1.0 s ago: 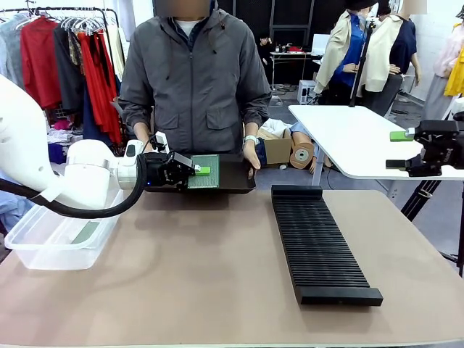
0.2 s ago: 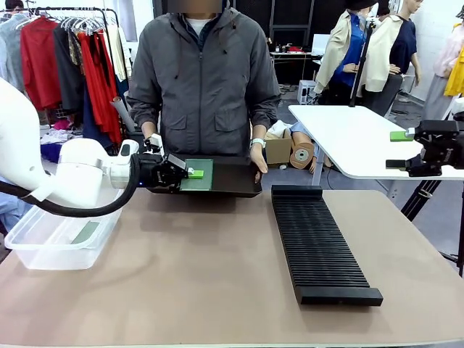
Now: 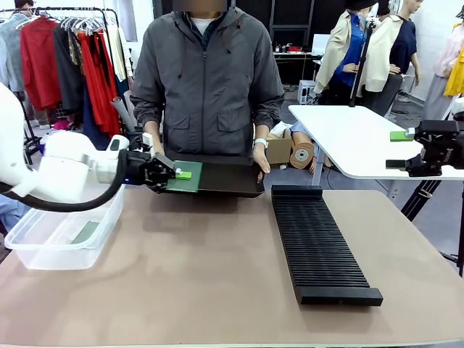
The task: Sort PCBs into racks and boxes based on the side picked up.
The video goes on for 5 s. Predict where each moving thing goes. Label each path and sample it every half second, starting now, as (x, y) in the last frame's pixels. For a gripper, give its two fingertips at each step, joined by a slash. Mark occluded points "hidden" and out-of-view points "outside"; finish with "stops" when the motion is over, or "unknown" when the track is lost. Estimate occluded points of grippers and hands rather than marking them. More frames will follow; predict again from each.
green circuit board: (184, 176) (130, 181) (92, 166) (77, 170) (75, 179) (82, 199) (86, 210) (89, 218) (88, 229) stops
robot's left gripper: (188, 177)/(188, 178) (140, 183)/(140, 184) (98, 169)/(98, 170) (74, 171)/(73, 172) (82, 184)/(82, 184) (87, 202)/(87, 202) (91, 214)/(90, 214) (95, 218)/(93, 219) (98, 212)/(85, 215) (92, 198)/(71, 202) (91, 198)/(70, 202)

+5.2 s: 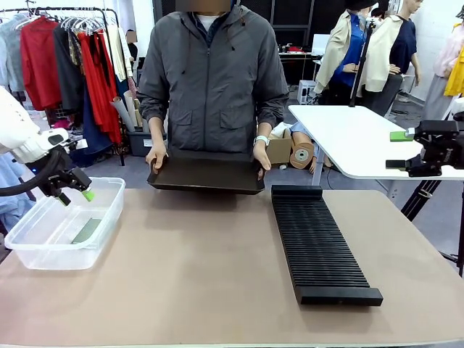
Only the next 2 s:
robot's left gripper: (91, 199)/(70, 203) (91, 199)/(70, 203) (92, 195)/(71, 202) (87, 164)/(76, 184) (86, 134)/(88, 163)

